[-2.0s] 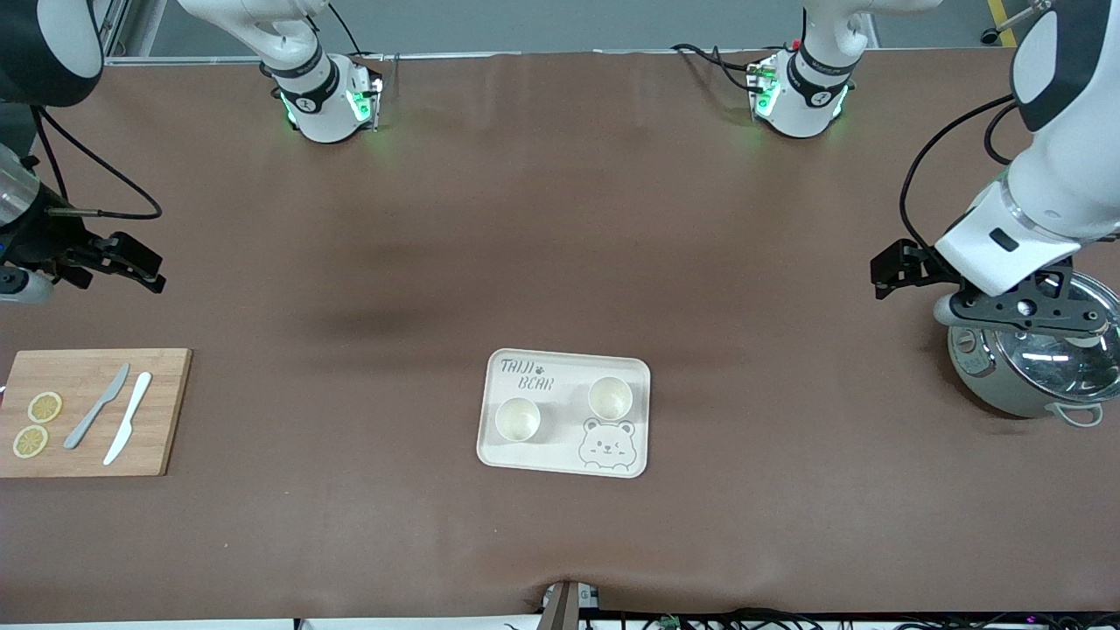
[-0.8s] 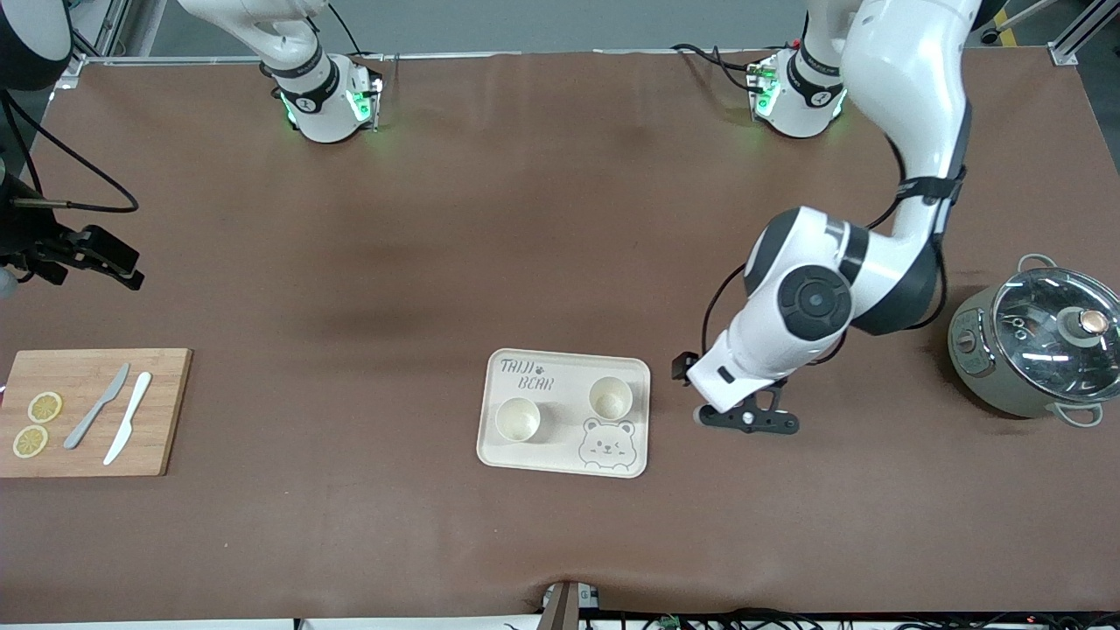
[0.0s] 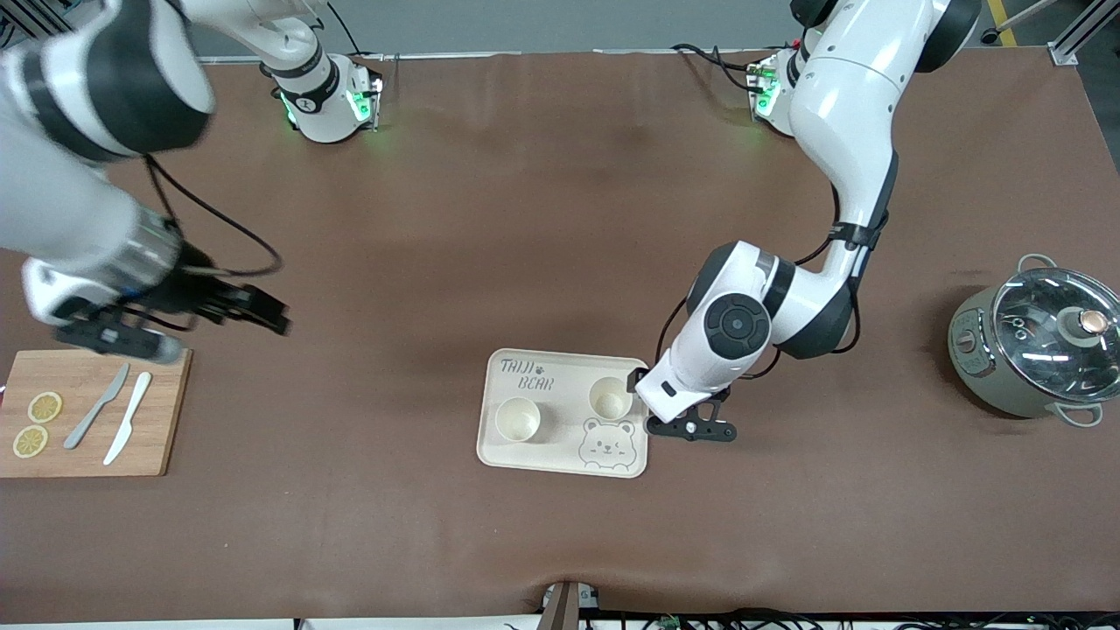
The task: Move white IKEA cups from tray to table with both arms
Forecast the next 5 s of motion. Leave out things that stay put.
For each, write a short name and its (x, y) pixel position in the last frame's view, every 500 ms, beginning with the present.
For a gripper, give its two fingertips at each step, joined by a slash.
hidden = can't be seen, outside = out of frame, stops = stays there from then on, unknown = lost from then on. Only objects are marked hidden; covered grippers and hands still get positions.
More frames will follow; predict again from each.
white cup: (518, 420) (518, 420) (518, 420) (518, 420) (518, 420) (518, 420) (517, 419) (487, 409) (443, 394) (399, 379) (329, 368)
white cup: (609, 397) (609, 397) (609, 397) (609, 397) (609, 397) (611, 397) (637, 396) (679, 381) (730, 358) (781, 336) (788, 332)
robot's left gripper: (641, 391)/(692, 396) (621, 396)/(670, 400) (619, 404)/(668, 407) (618, 407)/(667, 410) (611, 408)/(660, 408) (611, 403)/(627, 401) (639, 403)/(640, 402) (735, 382)/(737, 382) (833, 340)/(835, 340) (816, 334)/(818, 334) (803, 350)/(805, 350)
robot's right gripper: (230, 319)/(288, 329) (389, 382)/(443, 393) (430, 397)/(482, 404) (451, 405)/(500, 411) (460, 413)/(508, 418) (470, 412)/(517, 417) (477, 416)/(508, 419) (493, 419)/(496, 419) (495, 418)/(497, 418) (424, 388)/(426, 389) (204, 343)/(206, 343)

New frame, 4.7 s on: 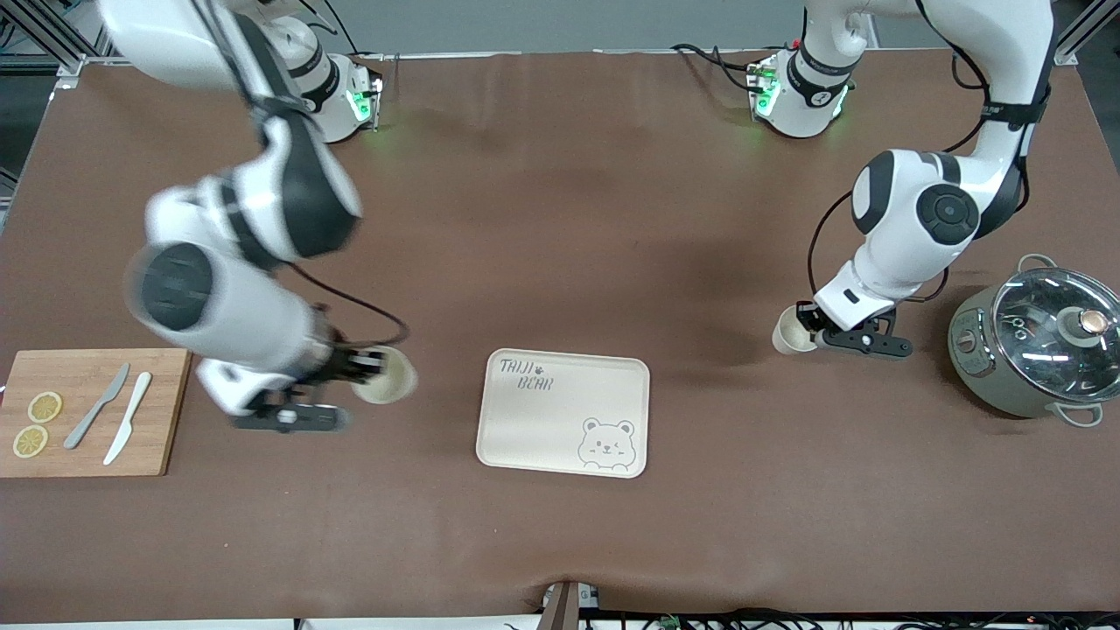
white cup: (385, 374) (304, 365) (223, 356) (225, 363) (253, 375) (268, 385) (273, 387) stops
white cup: (796, 329) (785, 334) (773, 338) stops
robot's left gripper: (812, 337)/(814, 337) (801, 352)/(803, 352) (786, 347)/(787, 347) (786, 343)/(787, 344) (791, 339)/(792, 339) (787, 346)/(789, 346) (779, 346)/(797, 350) (790, 317)/(838, 327) (826, 317)/(878, 325) (888, 315)/(946, 322) (878, 303)/(938, 309)
robot's right gripper: (361, 376)/(363, 376) (144, 333)/(146, 332) (155, 355)/(157, 354) (200, 369)/(202, 369) (230, 380)/(232, 380) (248, 390)/(250, 390) (251, 392)/(253, 391) (255, 393)/(257, 392) (237, 397)/(267, 391) (167, 369)/(218, 359) (54, 281)/(119, 274)

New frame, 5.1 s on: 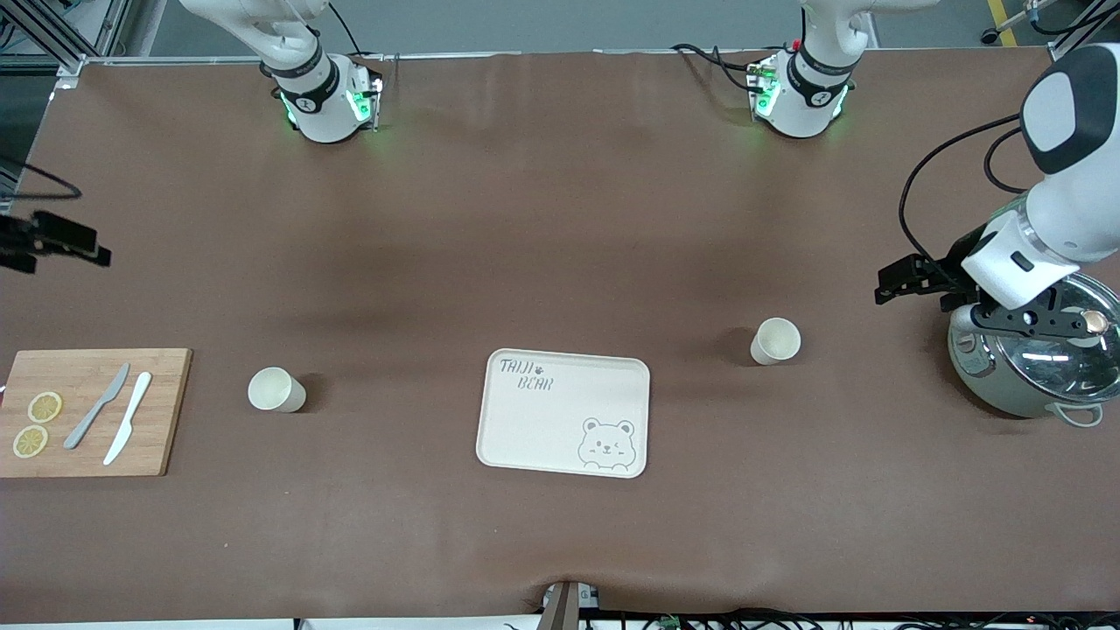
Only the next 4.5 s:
robot's left gripper: (877, 299)/(937, 306) (890, 292)/(956, 301) (895, 292)/(965, 303) (899, 294)/(970, 305) (899, 294)/(969, 305) (895, 282)/(963, 293) stops
robot's right gripper: (40, 267)/(109, 261) (17, 234)/(94, 227) (16, 240)/(92, 234) (12, 245)/(89, 239) (1, 245)/(79, 240) outside/(69, 240) outside/(68, 240) stops

